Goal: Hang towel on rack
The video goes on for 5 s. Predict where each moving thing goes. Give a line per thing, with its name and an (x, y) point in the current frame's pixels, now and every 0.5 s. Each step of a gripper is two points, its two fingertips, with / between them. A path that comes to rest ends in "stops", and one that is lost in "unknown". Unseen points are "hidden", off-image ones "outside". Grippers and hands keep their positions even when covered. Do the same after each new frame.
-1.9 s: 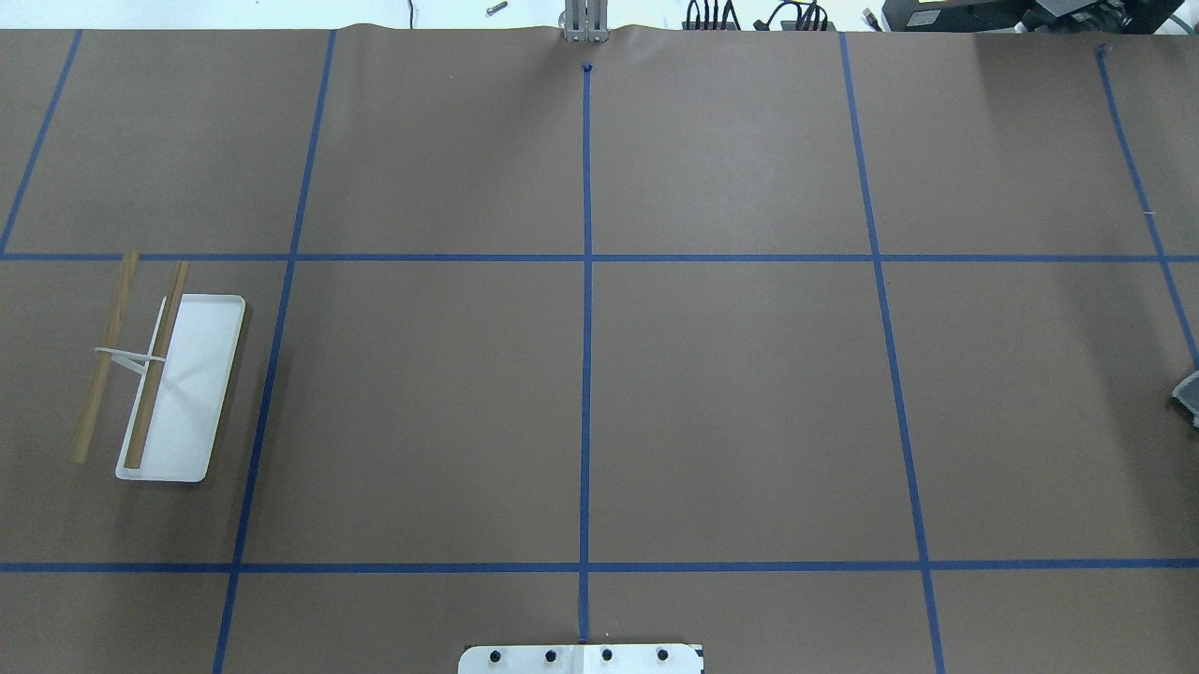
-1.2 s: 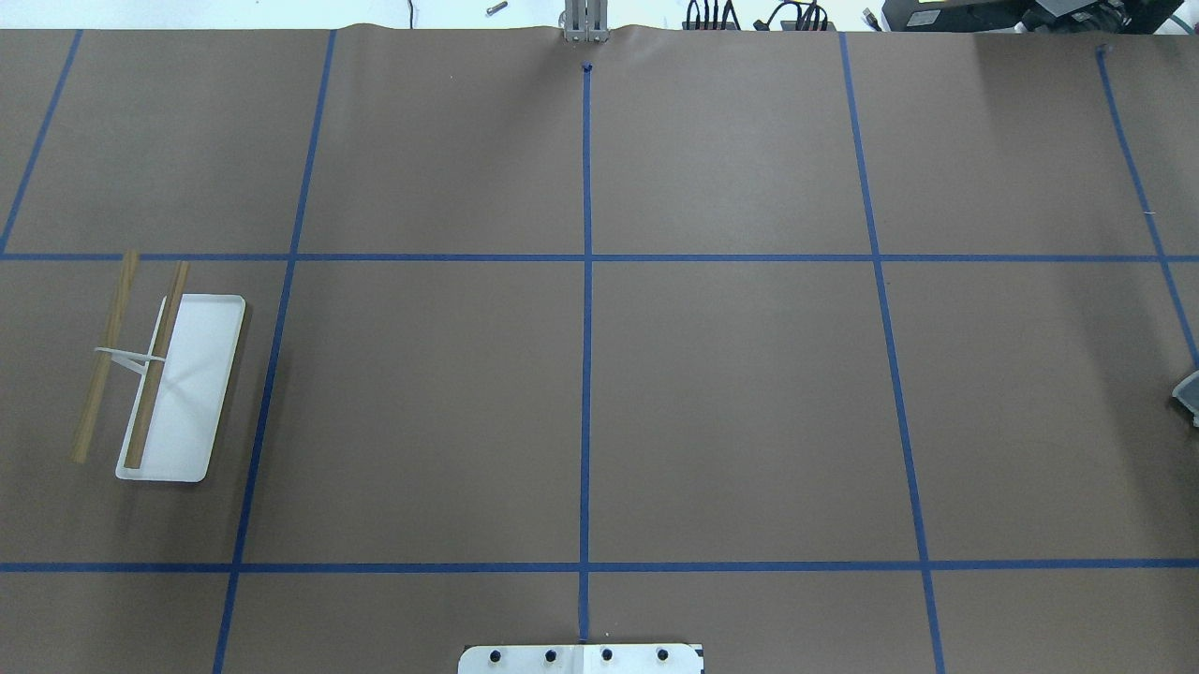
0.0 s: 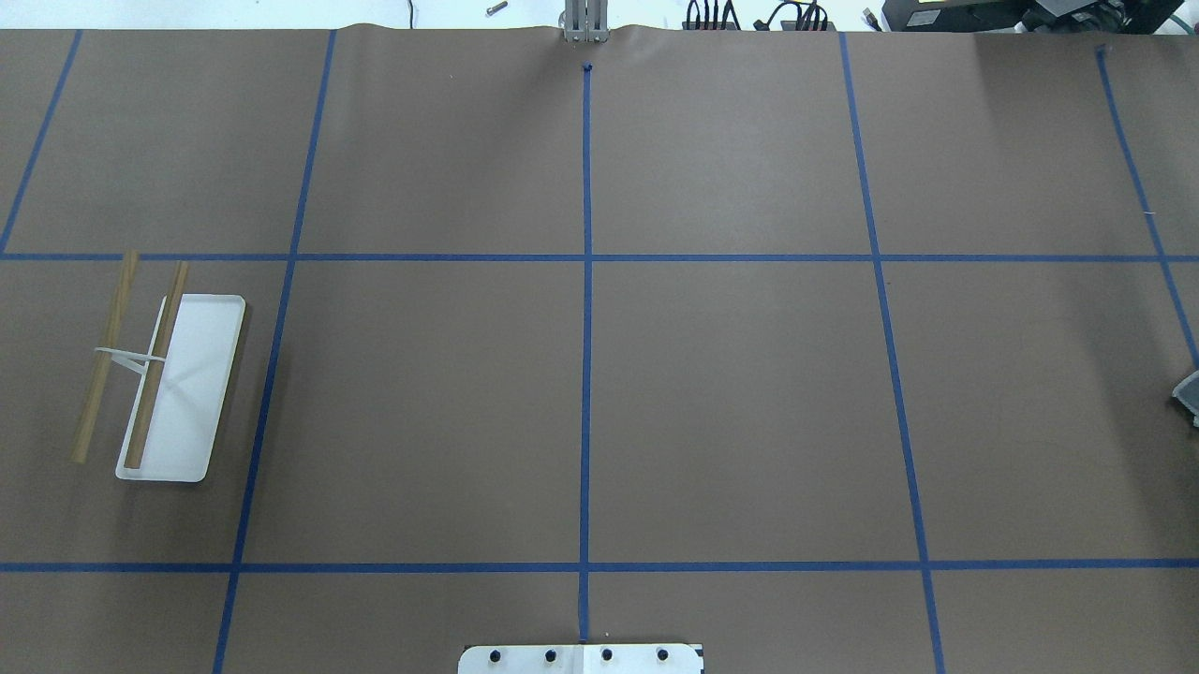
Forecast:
dark grey towel: (1190, 395) (1190, 395) (1190, 395) (1190, 395) (1190, 395) (1190, 395) (1190, 388) (1190, 358) (1191, 328) (1183, 290) (1142, 224)
robot's left gripper: outside outside outside outside outside outside outside outside outside outside (22, 103)/(97, 86)
robot's right gripper: outside outside outside outside (1196, 364)/outside outside outside outside outside outside outside

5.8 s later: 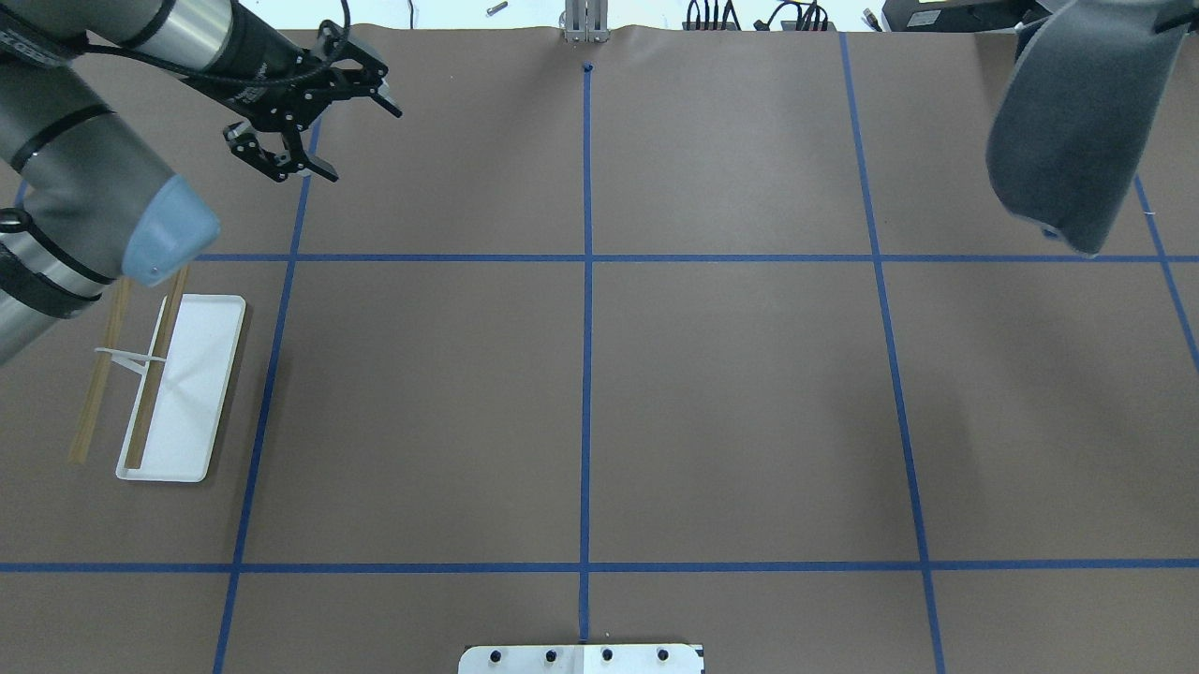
dark grey towel: (1081, 124) (940, 140) (799, 157) (720, 175) (697, 195) (683, 216) (679, 233) (678, 260) (677, 293) (675, 315) (672, 303)
robot's left gripper: (338, 172)/(396, 114) (399, 189)/(450, 121) (440, 198)/(482, 125) (470, 199)/(510, 127) (509, 209)/(545, 134) (535, 200)/(572, 124) (545, 203)/(583, 125) (569, 188)/(614, 110) (581, 187)/(633, 114) (611, 207)/(666, 137) (627, 227)/(683, 158)
robot's right gripper: (1165, 25)/(1167, 27) (988, 24)/(989, 26) (810, 82)/(811, 84) (768, 93)/(769, 95) (734, 110)/(735, 112) (711, 153)/(713, 154) (707, 170)/(709, 170) (691, 210)/(693, 210) (690, 255)/(692, 254) (688, 263)/(690, 262) (694, 242)/(695, 241)

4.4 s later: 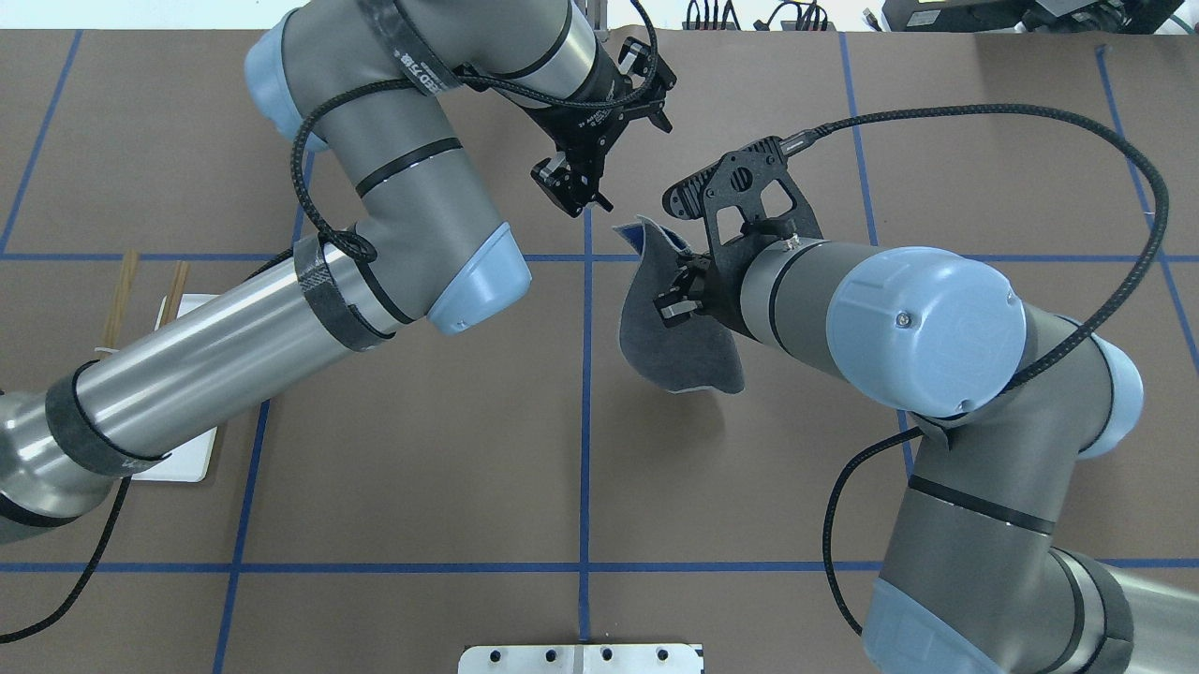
dark grey towel: (676, 318) (672, 306) (669, 295) (674, 305) (675, 308) (676, 302) (677, 301) (678, 305) (674, 300) (633, 257) (536, 236)
robot's left gripper: (606, 201)/(661, 130) (621, 221)/(677, 152) (648, 241)/(698, 181) (674, 221)/(676, 218) (662, 230)/(678, 212) (641, 246)/(695, 187) (651, 238)/(687, 199) (667, 222)/(670, 218) (664, 218)/(666, 216) (636, 170)/(638, 169) (519, 164)/(520, 162)
robot's right gripper: (686, 266)/(688, 265) (695, 246)/(697, 245) (677, 234)/(679, 233) (677, 234)/(679, 233) (680, 233)/(682, 232) (682, 232)/(684, 231) (684, 232)/(686, 231) (689, 232)/(690, 231) (685, 240)/(707, 227) (724, 281)/(799, 240) (863, 263)/(952, 219)

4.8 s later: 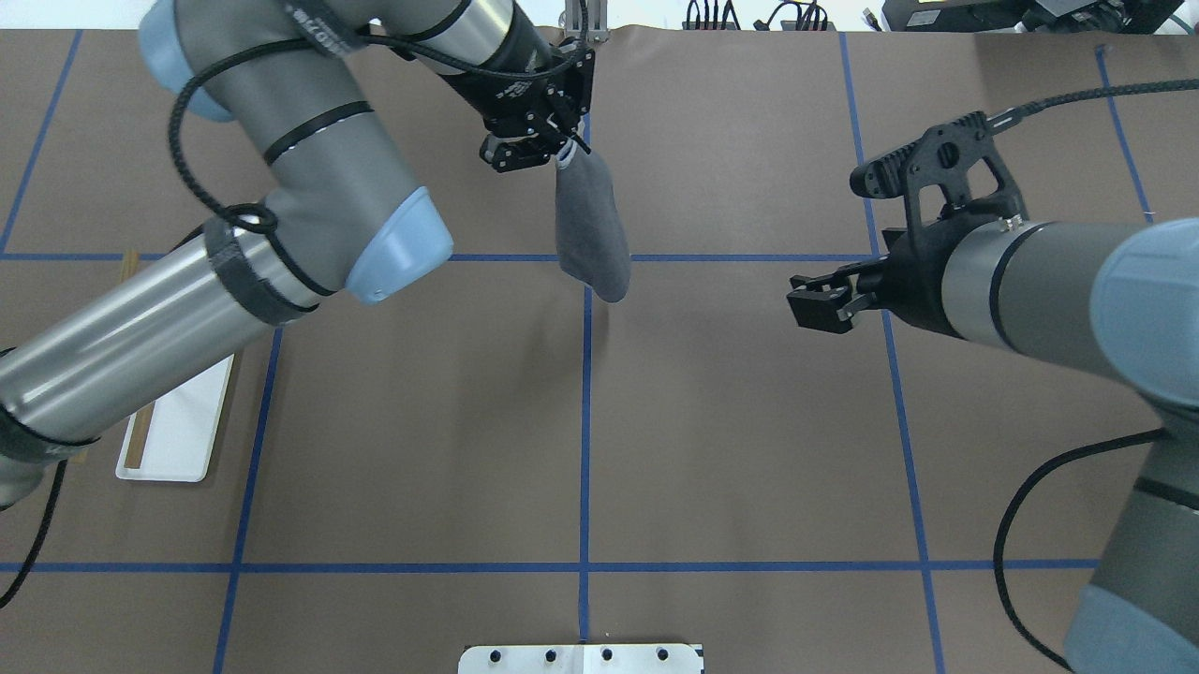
dark grey towel: (592, 225) (458, 252) (355, 270) (244, 302) (155, 320) (126, 331) (113, 331) (149, 338) stops
robot's left gripper: (578, 155)/(579, 153) (441, 178)/(442, 177) (318, 205)/(319, 204) (181, 249)/(183, 248) (87, 274)/(89, 273) (33, 300)/(35, 300) outside/(0, 314) (2, 309)/(28, 304) outside/(31, 283) outside outside
robot's right gripper: (796, 287)/(882, 242) (953, 225)/(1045, 180) (1089, 163)/(1177, 124) (1147, 147)/outside (1175, 176)/outside outside outside outside outside outside outside

